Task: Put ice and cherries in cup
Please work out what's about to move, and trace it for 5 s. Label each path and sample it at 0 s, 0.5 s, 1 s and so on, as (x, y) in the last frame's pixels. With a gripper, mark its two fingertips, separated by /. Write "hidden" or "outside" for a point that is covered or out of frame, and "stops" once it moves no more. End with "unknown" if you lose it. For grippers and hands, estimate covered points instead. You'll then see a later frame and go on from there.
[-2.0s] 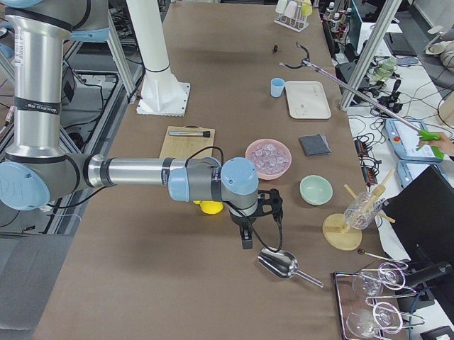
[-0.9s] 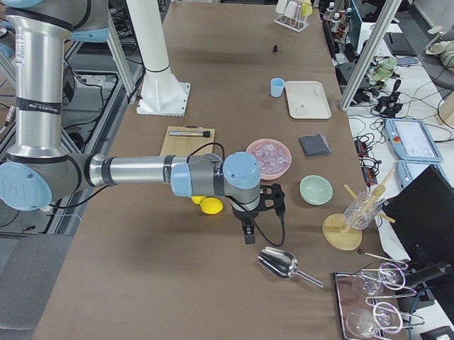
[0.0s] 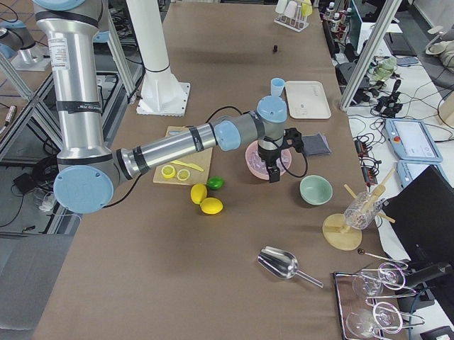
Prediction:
robot's right gripper: (264, 162)/(272, 182) (268, 140)/(275, 156) (268, 131)/(274, 146) (269, 137)/(276, 152) (269, 142)/(276, 155) (269, 146)/(273, 155) (270, 145)/(272, 149) (274, 120)/(275, 124) (278, 86)/(278, 90) (282, 74)/(281, 78) (279, 71)/(278, 74)

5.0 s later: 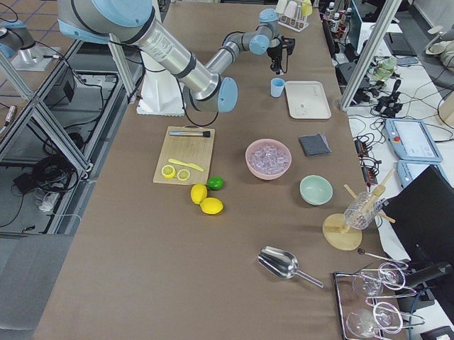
robot's right gripper: (279, 71)/(278, 74) (281, 69)/(279, 76) (277, 80)/(275, 92) (270, 114)/(272, 127) (258, 149)/(263, 163) (257, 157)/(262, 168) (262, 156)/(263, 159) (270, 127)/(271, 131) (276, 83)/(275, 86) (275, 77)/(274, 80) (275, 76)/(273, 79)

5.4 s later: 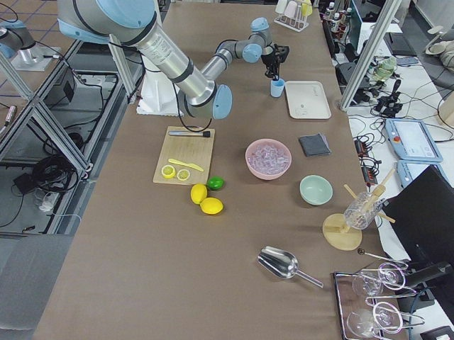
robot's right gripper: (276, 77)/(275, 80) (277, 78)/(275, 81) (277, 77)/(275, 81) (276, 73)/(272, 83) (277, 91)/(276, 102) (282, 126)/(286, 137) (280, 144)/(286, 155) (279, 153)/(283, 163) (275, 154)/(280, 163) (277, 158)/(279, 162) (282, 149)/(284, 153)

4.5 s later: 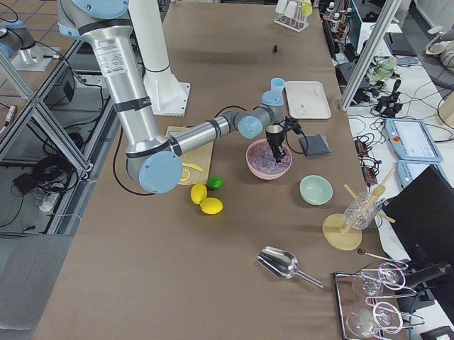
robot's left gripper: outside outside outside outside outside outside outside outside (263, 0)/(262, 5) (280, 10)/(280, 16) (282, 26)/(281, 32)
robot's right gripper: (276, 158)/(278, 162) (281, 151)/(283, 154) (280, 115)/(281, 119) (275, 78)/(274, 81) (276, 66)/(275, 69) (277, 67)/(276, 71) (275, 71)/(273, 79) (270, 94)/(270, 107) (269, 130)/(272, 147) (268, 160)/(273, 181) (257, 183)/(260, 206)

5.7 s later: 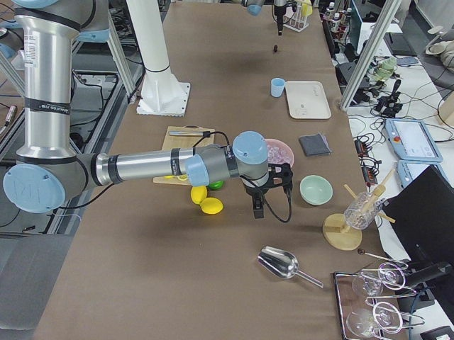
dark cherries: (275, 49) (275, 49) (275, 49) (275, 49) (275, 49) (275, 50) (277, 57) (278, 64) (279, 71) (279, 74) (279, 78)
robot's left gripper: (278, 29)/(278, 36) (275, 36)/(275, 43) (277, 41)/(277, 49) (279, 43)/(278, 51) (277, 46)/(276, 54) (276, 49)/(275, 52) (282, 44)/(282, 47) (284, 51)/(284, 53) (277, 72)/(278, 75) (274, 77)/(276, 80) (273, 73)/(277, 80)
robot's right gripper: (259, 190)/(260, 214) (258, 195)/(258, 219) (259, 194)/(259, 218) (256, 195)/(256, 220) (255, 198)/(255, 223) stops

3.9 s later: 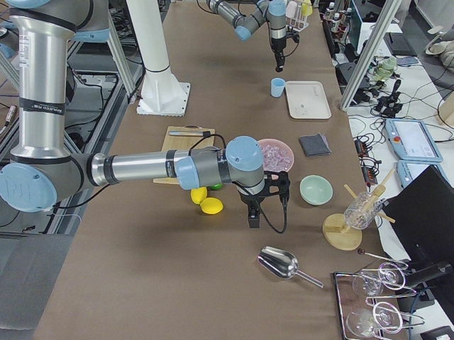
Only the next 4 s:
robot's left gripper: (277, 69)/(278, 72) (274, 77)/(276, 80) (273, 75)/(277, 80) (272, 59)/(276, 66) (271, 18)/(273, 23) outside outside outside outside
robot's right gripper: (257, 198)/(257, 223) (256, 198)/(256, 223) (255, 199)/(255, 224) (254, 200)/(254, 225) (252, 203)/(252, 228) (251, 204)/(250, 229) (250, 204)/(249, 230) (250, 205)/(249, 231) (249, 209)/(248, 235)

